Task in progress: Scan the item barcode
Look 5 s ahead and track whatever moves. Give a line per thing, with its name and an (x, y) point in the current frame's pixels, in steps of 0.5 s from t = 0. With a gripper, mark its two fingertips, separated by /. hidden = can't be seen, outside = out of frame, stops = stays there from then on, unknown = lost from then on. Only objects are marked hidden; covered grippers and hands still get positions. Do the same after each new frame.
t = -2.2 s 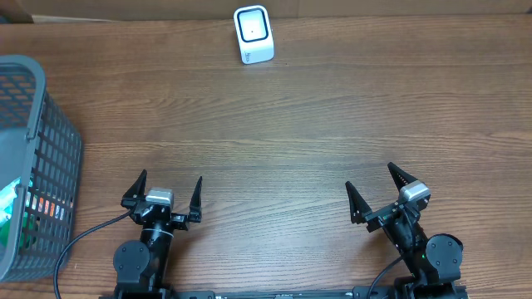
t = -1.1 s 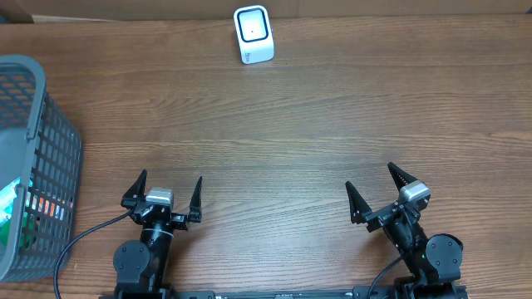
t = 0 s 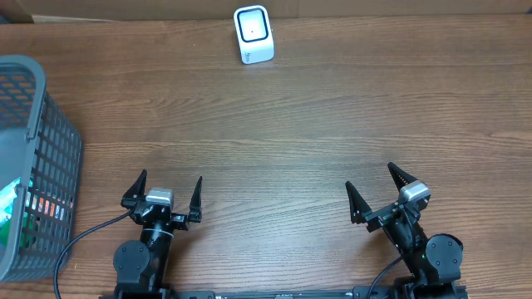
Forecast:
robot's left gripper: (149, 172)/(194, 178) (149, 172)/(194, 178) (149, 172)/(194, 178) (150, 172)/(194, 178) (146, 167)/(193, 175) (159, 144)/(204, 157) (160, 102)/(207, 116) (113, 94)/(162, 90) outside/(7, 129) outside/(6, 173) outside/(9, 206)

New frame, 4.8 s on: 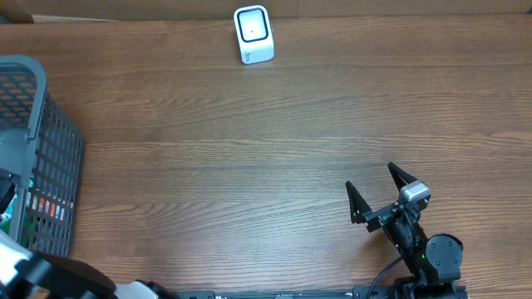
jar with green lid: (17, 231) (17, 231) (17, 231) (17, 231) (17, 230) (17, 228) hidden (38, 61) (138, 67) (180, 119) (195, 156)
robot's left gripper: outside/(14, 194) outside/(10, 210) outside/(17, 212) (10, 247)/(29, 211) (25, 244)/(38, 219) (15, 238)/(26, 217) outside outside/(12, 64) (134, 71)/(159, 63) (167, 125)/(187, 120) (186, 164)/(205, 159)

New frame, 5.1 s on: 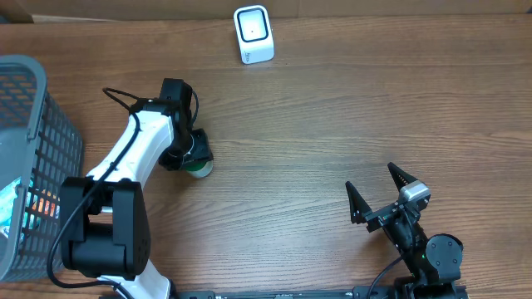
robot's left gripper: (186, 164)/(206, 158) (176, 163)/(213, 153) (149, 83)/(197, 71) (86, 76)/(141, 56) outside outside outside outside outside outside outside

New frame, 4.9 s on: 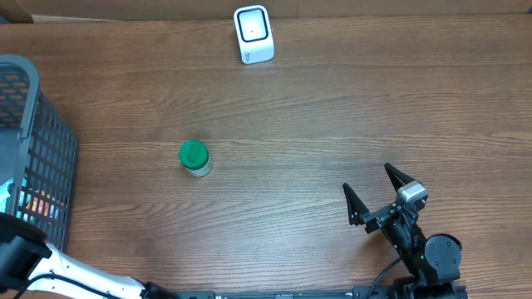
small orange packet: (42, 206) hidden (42, 206) (42, 206) (42, 206) hidden hidden (12, 194) (8, 155) (81, 139) (235, 272)
robot's left gripper: outside outside outside outside/(17, 161) (38, 195)/(49, 177) (40, 213)/(52, 192) (45, 214)/(45, 213) outside outside (94, 93)/(94, 93) (229, 112)/(229, 112)

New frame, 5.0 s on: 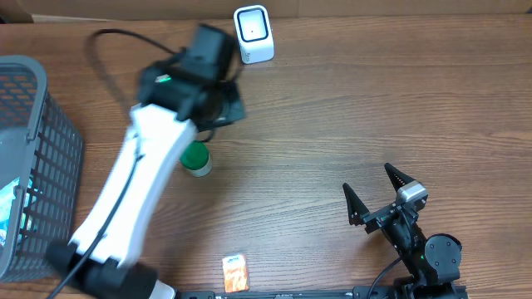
small orange packet: (235, 272) (237, 272) (237, 272) (237, 272) (237, 272) (237, 272) (237, 272) hidden (251, 163) stops
robot's left gripper: (229, 112)/(229, 112) (225, 130)/(240, 127) (214, 195)/(237, 192) (220, 248)/(238, 247) (226, 266)/(244, 264) (229, 268)/(240, 267) (237, 246)/(242, 246) (238, 159)/(242, 158) (239, 152)/(263, 152) (186, 97)/(214, 91) outside

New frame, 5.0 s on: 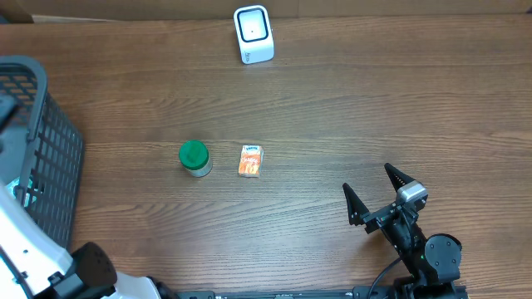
teal plastic pouch: (10, 199) (10, 199) (10, 199) hidden hidden hidden (7, 126) (97, 81) (172, 86) (238, 124) (303, 163)
robot's left gripper: outside outside (13, 194)/(32, 175) (14, 201)/(32, 184) (13, 210)/(28, 197) (27, 199)/(27, 199) (0, 152)/(0, 152) (53, 82)/(53, 82) (244, 110)/(244, 110) (295, 161)/(298, 162) (282, 135)/(305, 142)

